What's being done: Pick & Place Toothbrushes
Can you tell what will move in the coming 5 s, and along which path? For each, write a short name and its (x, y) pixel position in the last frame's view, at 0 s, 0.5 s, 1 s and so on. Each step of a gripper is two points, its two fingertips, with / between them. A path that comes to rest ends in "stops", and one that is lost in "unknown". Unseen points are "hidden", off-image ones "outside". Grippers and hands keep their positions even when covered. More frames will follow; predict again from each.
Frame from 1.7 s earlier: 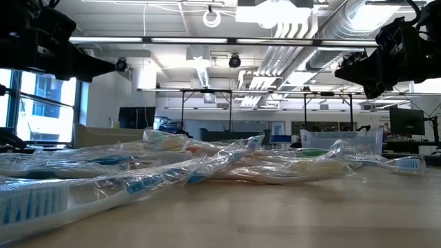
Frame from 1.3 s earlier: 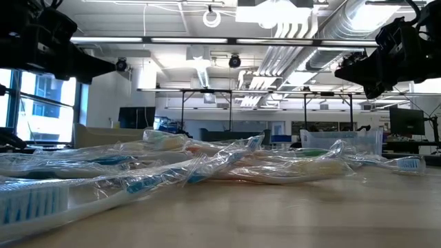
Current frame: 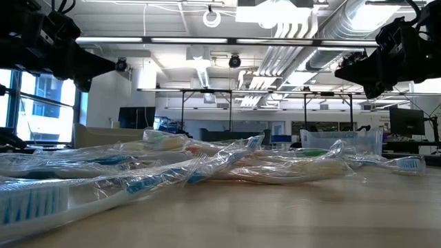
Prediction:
robot's right gripper: (335, 76)/(335, 76) (335, 76)/(335, 76) (336, 72)/(336, 72) (337, 50)/(337, 50) (326, 58)/(326, 58) (310, 65)/(310, 65) (307, 79)/(307, 79) (314, 97)/(313, 97) (313, 101)/(313, 101) (309, 108)/(308, 109) (310, 113)/(306, 114)

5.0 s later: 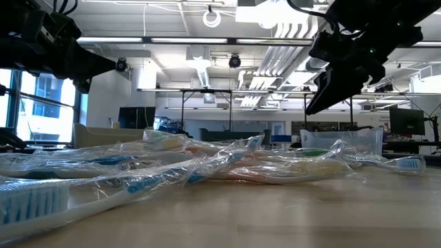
wrapped blue toothbrush: (331, 156) (331, 156) (331, 157) (331, 157) (330, 158) (330, 158) (321, 142) (306, 116) (279, 70) (269, 52) (257, 50)
robot's left gripper: (115, 66)/(115, 66) (115, 67)/(115, 67) (115, 69)/(115, 69) (115, 69)/(115, 69) (115, 69)/(115, 69) (115, 69)/(115, 69) (115, 69)/(115, 69) (115, 69)/(115, 69) (115, 69)/(115, 69) (118, 51)/(118, 51) (120, 43)/(120, 43)
robot's right gripper: (310, 113)/(306, 114) (321, 126)/(317, 127) (331, 158)/(326, 156) (331, 168)/(324, 164) (330, 167)/(324, 165) (330, 167)/(328, 167) (328, 164)/(327, 164) (311, 122)/(310, 122) (278, 70)/(278, 70) (271, 60)/(271, 60) (262, 48)/(262, 48)

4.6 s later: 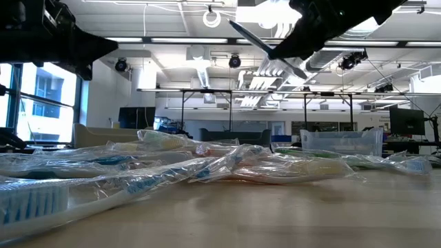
wrapped blue toothbrush: (267, 50) (255, 50) (242, 50) (234, 50) (233, 50) stops
robot's left gripper: (118, 44)/(118, 44) (123, 49)/(122, 48) (132, 43)/(131, 36) (152, 44)/(152, 36) (190, 39)/(191, 32) (209, 35)/(211, 29) (219, 34)/(221, 27) (221, 37)/(223, 30) stops
robot's right gripper: (268, 56)/(268, 56) (262, 48)/(262, 48) (248, 48)/(248, 49) (231, 58)/(232, 59) stops

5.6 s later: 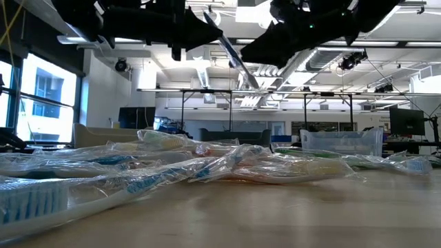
wrapped blue toothbrush: (231, 50) (209, 59) (185, 58) (165, 63) (145, 79) (129, 81) (122, 79) (119, 92) (115, 104) (113, 114) (117, 118)
robot's left gripper: (221, 35)/(222, 34) (203, 49)/(203, 49) (176, 42)/(177, 42) (164, 51)/(165, 51) (143, 65)/(144, 65) (129, 67)/(130, 67) (128, 66)/(129, 66) (130, 93)/(131, 93) (115, 100)/(116, 100) (123, 106)/(124, 107) (122, 112)/(126, 113)
robot's right gripper: (243, 53)/(244, 59) (278, 59)/(280, 62) (282, 66)/(283, 68) (285, 71)/(285, 72) (295, 81)/(295, 82) (293, 77)/(293, 78) (293, 77)/(293, 78) (294, 81)/(294, 82) stops

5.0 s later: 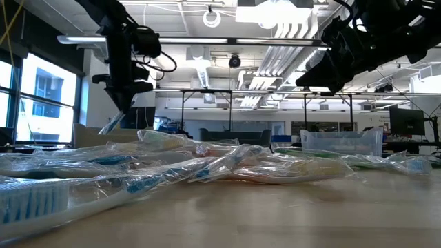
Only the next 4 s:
robot's left gripper: (122, 112)/(126, 113) (120, 110)/(127, 113) (140, 98)/(141, 99) (159, 78)/(160, 78) (165, 50)/(165, 50) (167, 41)/(167, 41) (164, 40)/(164, 40) (160, 45)/(160, 45) (158, 51)/(158, 51)
robot's right gripper: (296, 83)/(295, 84) (296, 84)/(296, 85) (296, 84)/(296, 85) (295, 82)/(295, 83) (294, 79)/(294, 80) (293, 74)/(292, 75) (293, 75)/(292, 76) (293, 74)/(293, 75) (285, 62)/(285, 62)

